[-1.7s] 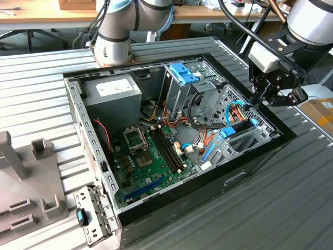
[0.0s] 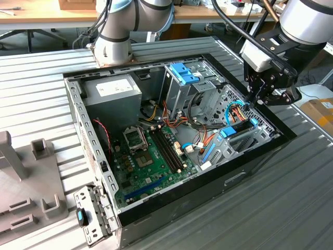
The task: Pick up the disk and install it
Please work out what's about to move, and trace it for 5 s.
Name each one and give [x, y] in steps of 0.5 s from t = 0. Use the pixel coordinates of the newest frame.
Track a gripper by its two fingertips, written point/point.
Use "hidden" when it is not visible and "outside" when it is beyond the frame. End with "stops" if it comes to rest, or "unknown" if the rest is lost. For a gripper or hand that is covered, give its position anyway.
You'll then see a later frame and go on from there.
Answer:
gripper: [250, 100]/[255, 105] [249, 99]/[256, 106] [248, 97]/[257, 108] [243, 98]/[251, 108] [246, 97]/[254, 107] [246, 99]/[254, 109] [245, 100]/[253, 110] [246, 102]/[251, 109] [247, 103]/[250, 108] stops

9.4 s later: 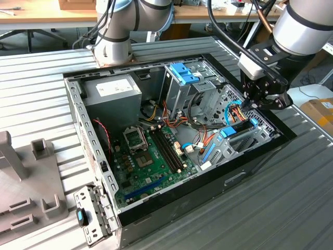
blue SATA cable: [235, 110] [235, 111] [235, 112] [235, 113] [235, 114] [235, 114] [235, 115] [235, 116] stops
gripper: [248, 106]/[249, 108] [248, 108]/[250, 110] [248, 110]/[250, 112] [249, 112]/[251, 114] [249, 114]/[251, 117] [248, 115]/[250, 117] [248, 116]/[250, 118] [247, 117]/[249, 119] [246, 118]/[248, 120] [245, 120]/[246, 122] [243, 118]/[245, 121]

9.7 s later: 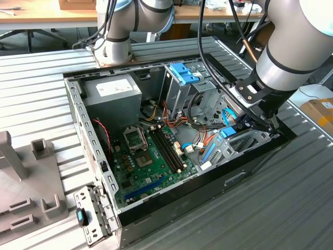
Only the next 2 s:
gripper: [241, 122]/[244, 124] [238, 118]/[247, 128] [240, 116]/[249, 127] [247, 105]/[257, 116] [250, 101]/[260, 112]

